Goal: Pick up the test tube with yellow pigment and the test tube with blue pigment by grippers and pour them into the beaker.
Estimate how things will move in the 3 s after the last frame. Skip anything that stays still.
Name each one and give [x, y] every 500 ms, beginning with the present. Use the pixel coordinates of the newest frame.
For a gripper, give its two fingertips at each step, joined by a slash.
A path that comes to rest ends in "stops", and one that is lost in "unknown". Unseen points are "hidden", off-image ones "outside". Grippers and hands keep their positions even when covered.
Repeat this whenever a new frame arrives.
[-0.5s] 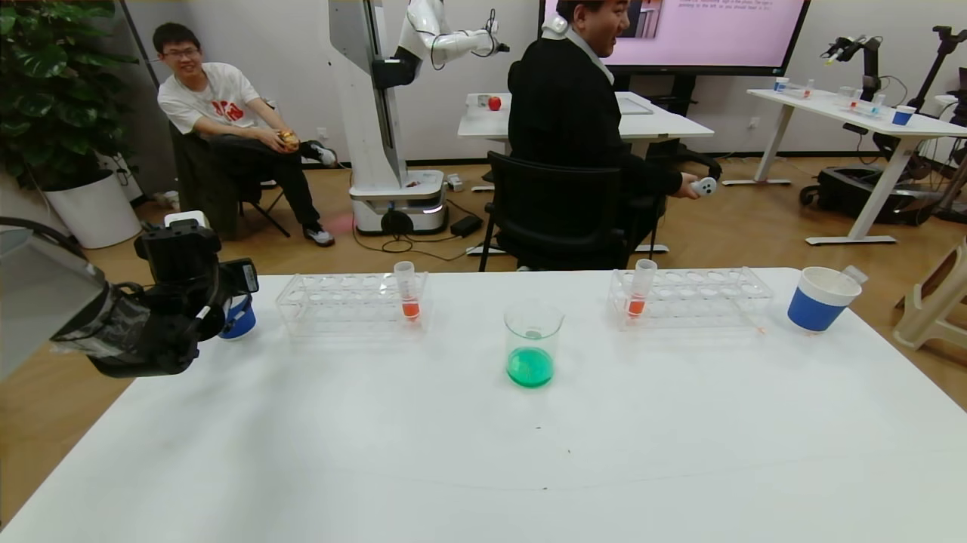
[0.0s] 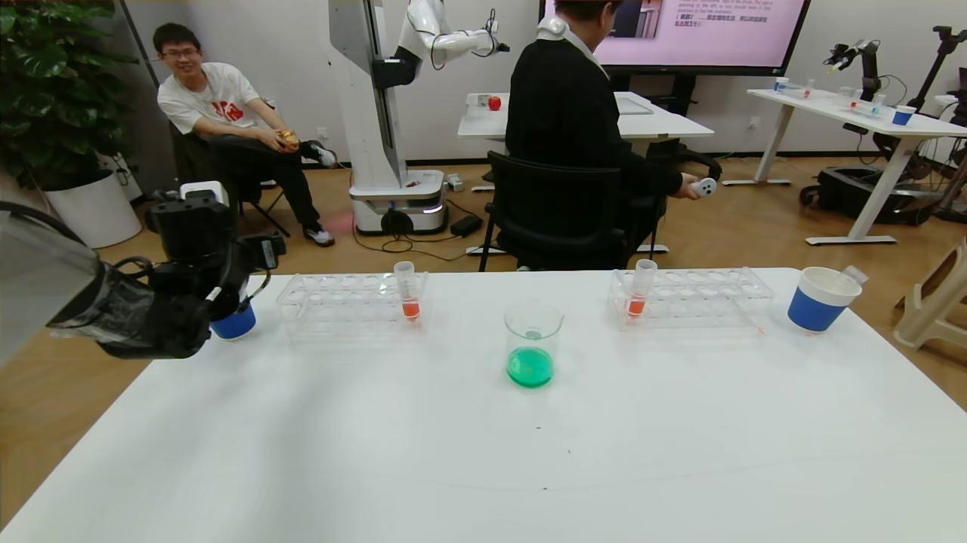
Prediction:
left gripper: [221, 250]/[278, 246] [155, 227]/[215, 218] [90, 203]/[151, 190] [47, 187]/[109, 172] outside outside outside

